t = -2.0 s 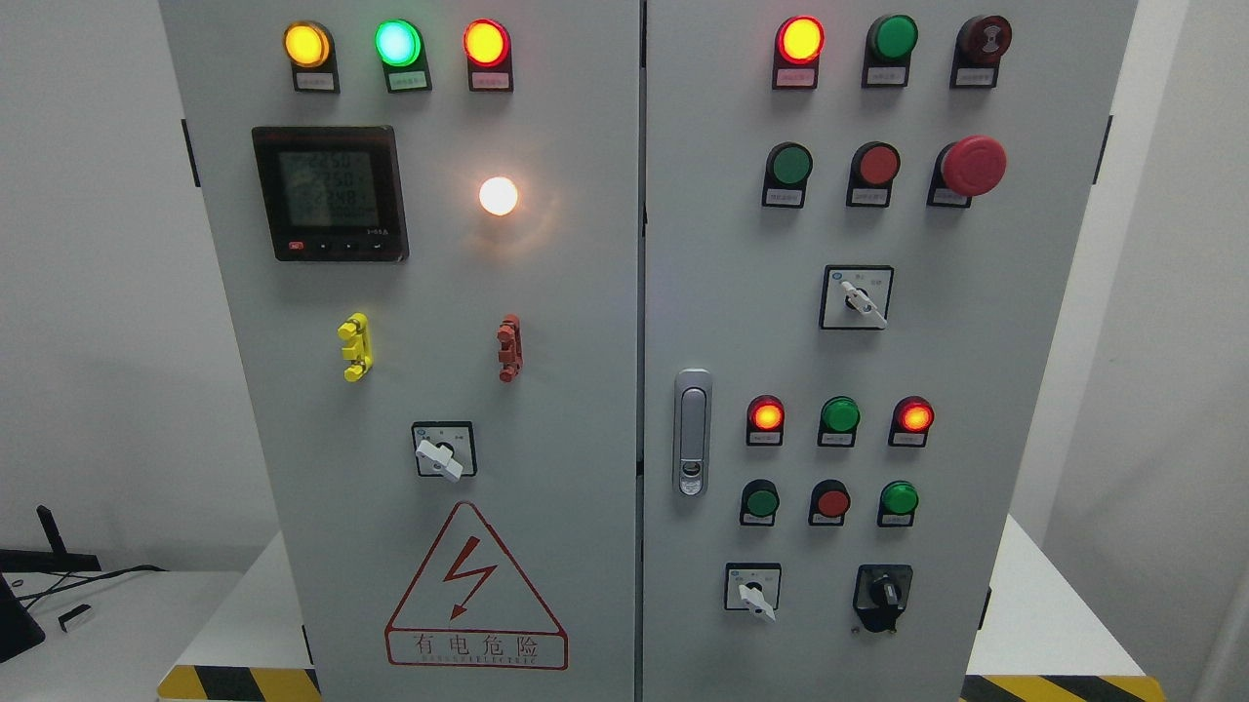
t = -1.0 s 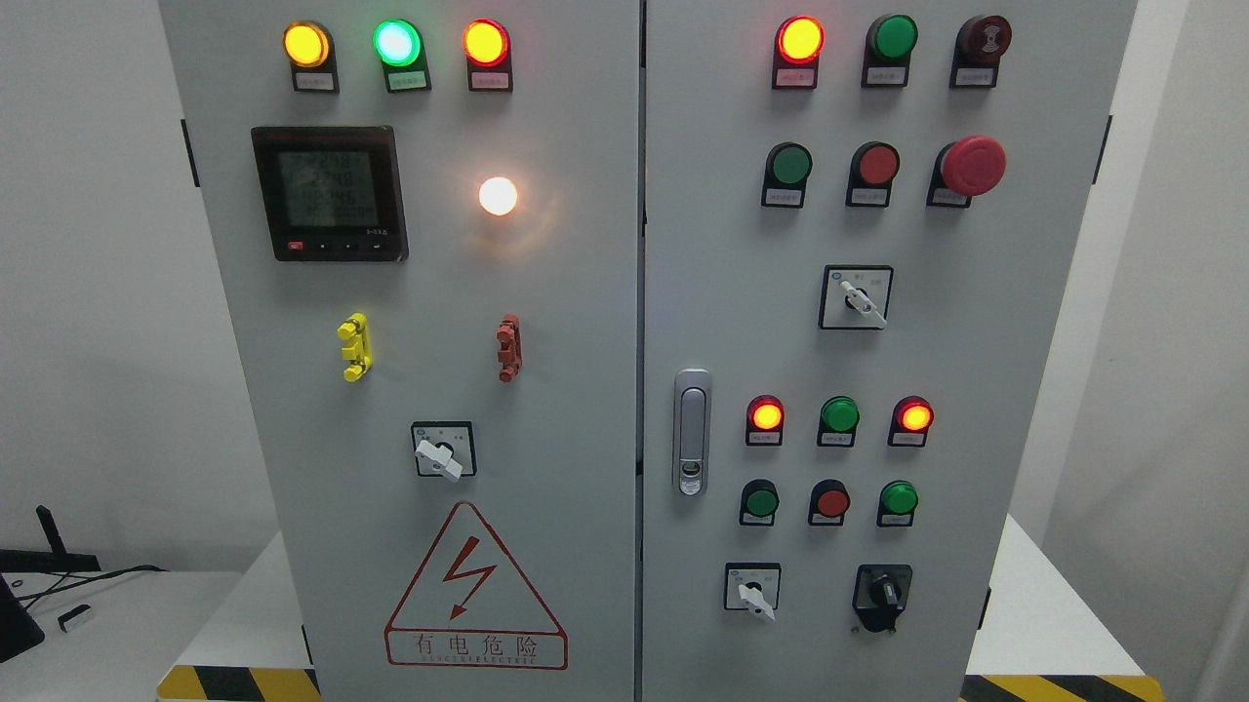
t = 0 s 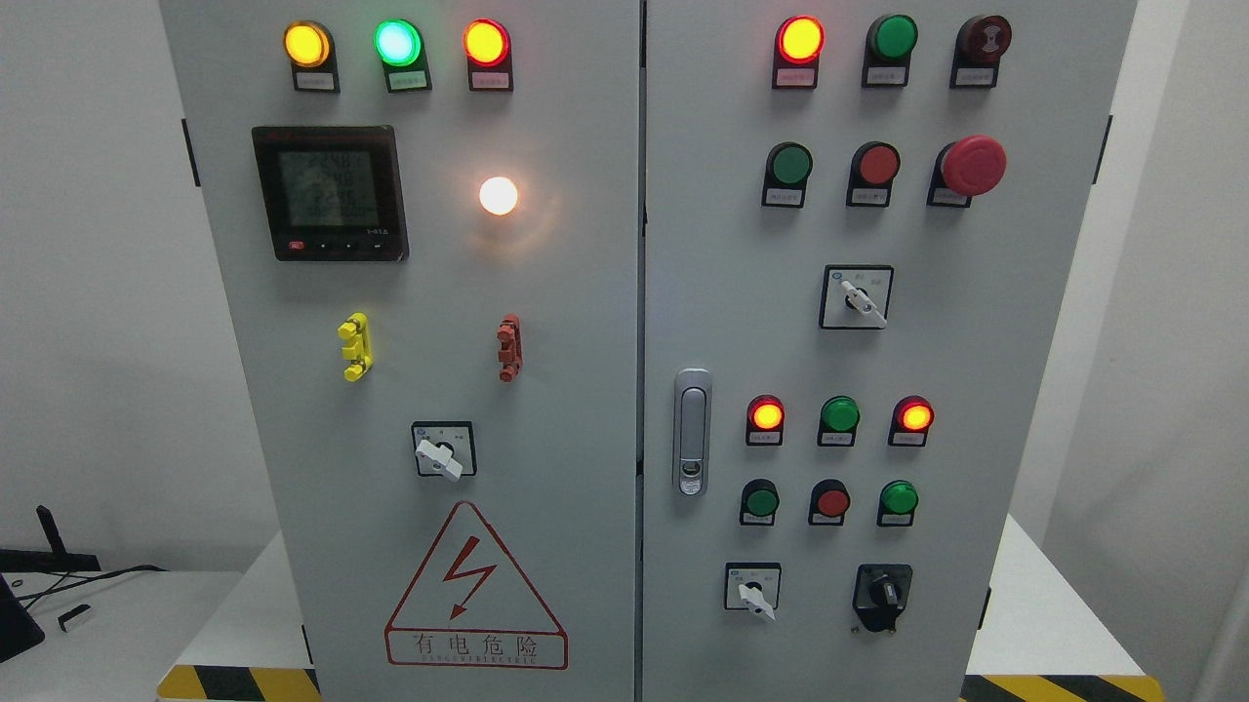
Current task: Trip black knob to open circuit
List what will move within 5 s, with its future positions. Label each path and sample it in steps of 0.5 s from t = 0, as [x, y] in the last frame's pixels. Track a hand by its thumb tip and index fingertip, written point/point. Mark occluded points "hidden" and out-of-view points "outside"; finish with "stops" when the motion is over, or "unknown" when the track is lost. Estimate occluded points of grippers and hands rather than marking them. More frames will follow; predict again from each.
right robot hand: outside outside outside outside outside outside outside outside [949, 679]/[984, 663] [925, 673]/[957, 661] [904, 672]/[935, 661]

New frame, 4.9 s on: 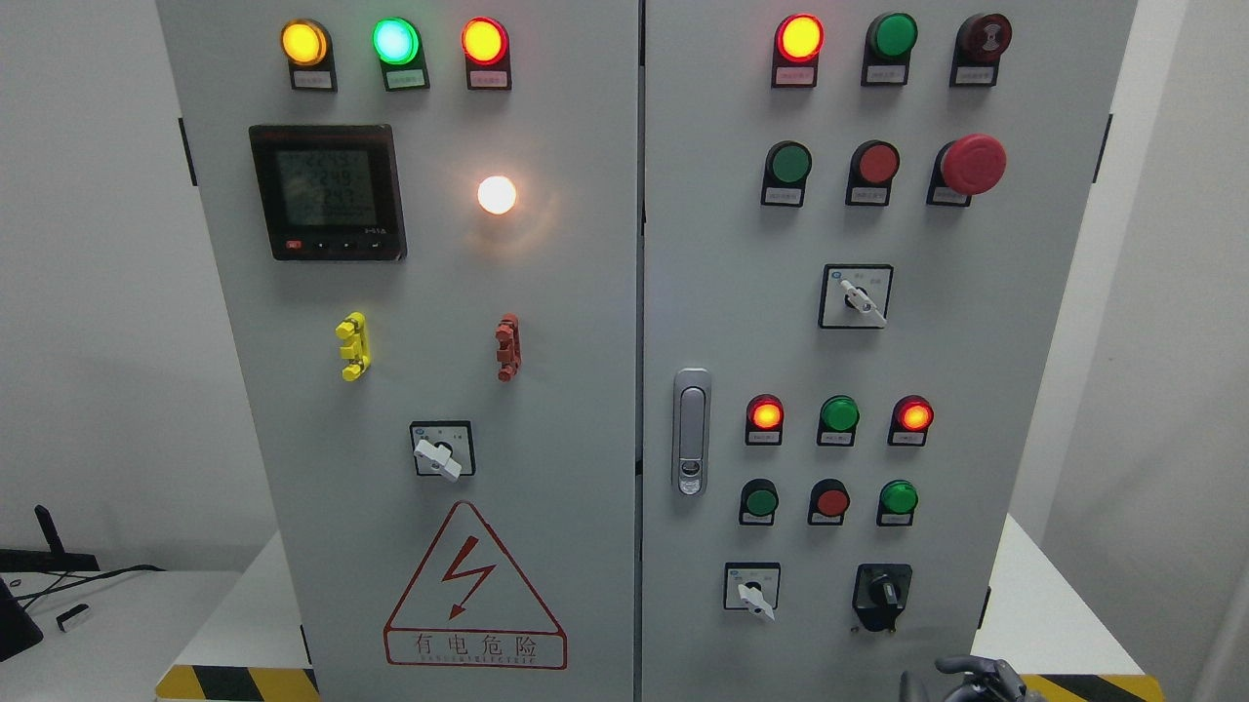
right robot hand: [906, 675]/[937, 663] [899, 662]/[930, 652] [893, 653]/[924, 645] [889, 644]/[919, 635] [884, 634]/[916, 625] [880, 626]/[913, 616] [879, 623]/[909, 616] [874, 622]/[904, 615] [867, 620]/[896, 613] [861, 617]/[890, 611] [858, 615]/[885, 610]

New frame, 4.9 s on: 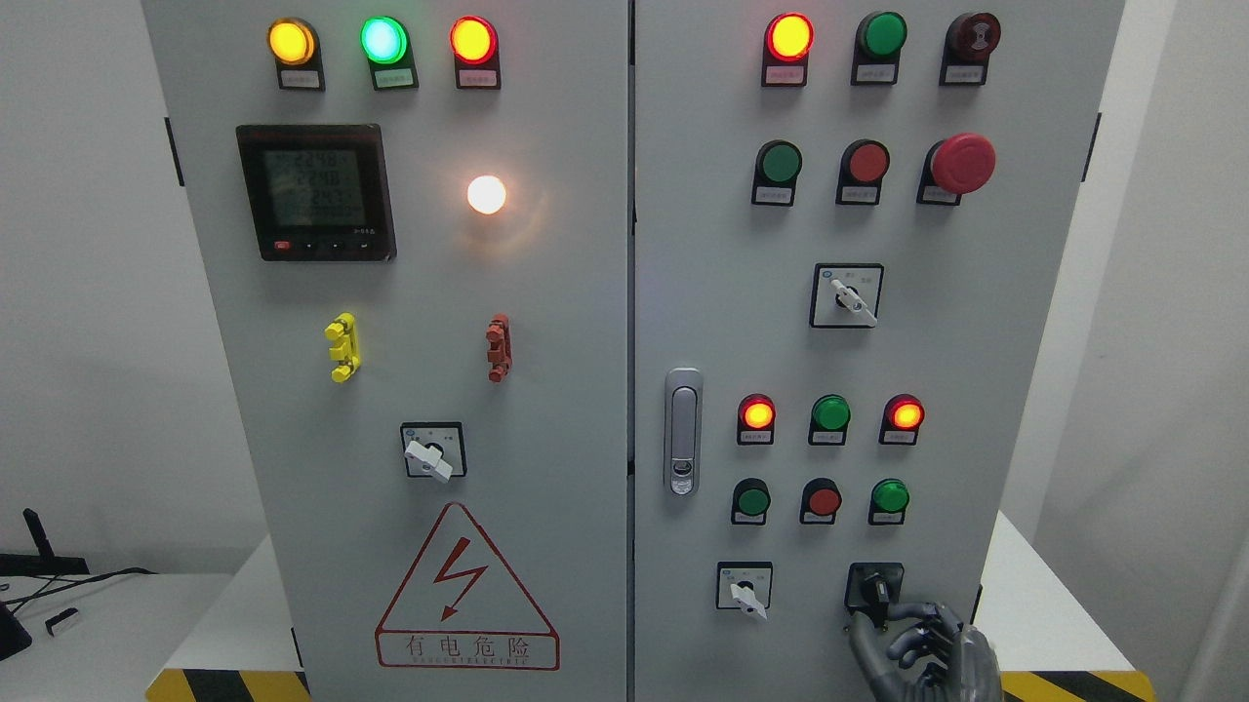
right robot hand: [859, 616]/[886, 610] [853, 612]/[882, 608] [849, 606]/[878, 603] [849, 606]/[878, 603] [849, 605]/[878, 603] [848, 604]/[877, 603] stops

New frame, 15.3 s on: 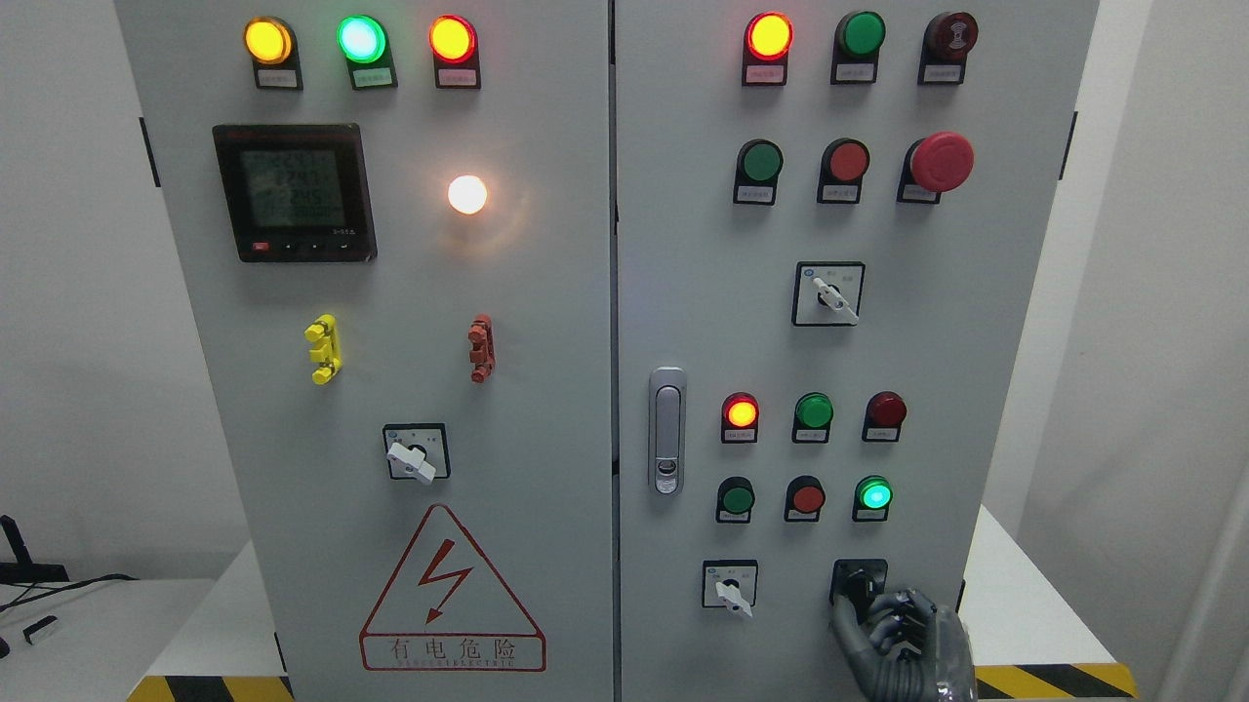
robot's right hand: [846, 637] [846, 637] [846, 637] [846, 636] [846, 636] [850, 635] [861, 634] [866, 634] stops

